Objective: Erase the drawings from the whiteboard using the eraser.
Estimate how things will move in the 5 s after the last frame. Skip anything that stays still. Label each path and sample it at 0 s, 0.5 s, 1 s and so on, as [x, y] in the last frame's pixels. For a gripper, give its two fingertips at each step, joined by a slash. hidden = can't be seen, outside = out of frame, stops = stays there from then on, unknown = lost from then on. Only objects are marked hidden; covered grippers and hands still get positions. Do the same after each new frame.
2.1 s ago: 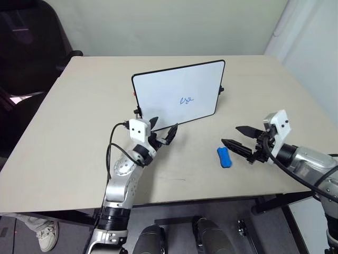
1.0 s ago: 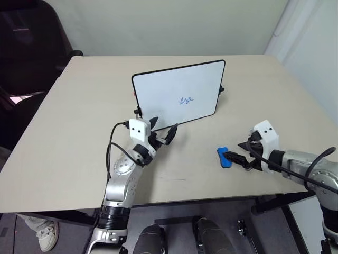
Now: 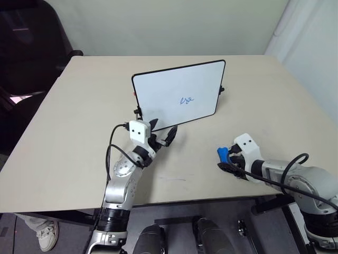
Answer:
blue bone-shaped eraser: [224, 157] [224, 156] [211, 127] [188, 106] [181, 107] [181, 111] [180, 106] [182, 101] [185, 103] [188, 106] [184, 109]
right gripper: [218, 164]/[227, 158] [221, 160]/[227, 156] [208, 132]/[215, 129] [185, 111]/[191, 108] [178, 110]/[185, 108] [178, 115]/[184, 112] [177, 111]/[183, 108] [177, 106]/[182, 104] [181, 108]/[186, 106] [184, 110]/[189, 108] [180, 113]/[185, 110]

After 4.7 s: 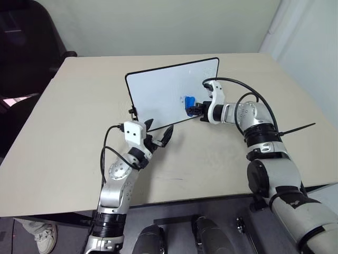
blue bone-shaped eraser: [190, 106] [180, 111] [177, 111] [176, 108] [185, 107] [179, 108] [190, 110] [189, 111] [189, 109] [183, 110] [180, 110]
right gripper: [186, 110]/[191, 108] [176, 114]/[181, 112] [173, 114]/[179, 112] [172, 112]/[177, 110] [182, 111]/[187, 108] [175, 112]/[181, 110] [186, 113]/[192, 111] [185, 114]/[190, 111] [185, 112]/[191, 110] [179, 113]/[185, 111] [176, 113]/[182, 111]

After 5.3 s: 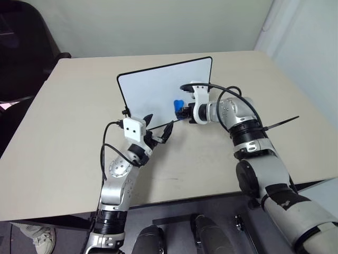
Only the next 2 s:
blue bone-shaped eraser: [180, 110] [187, 108] [205, 120] [218, 137] [230, 151]
right gripper: [175, 113]/[181, 111] [183, 112]/[188, 109] [202, 113]/[211, 110] [215, 116]/[229, 113] [223, 110]/[240, 104]

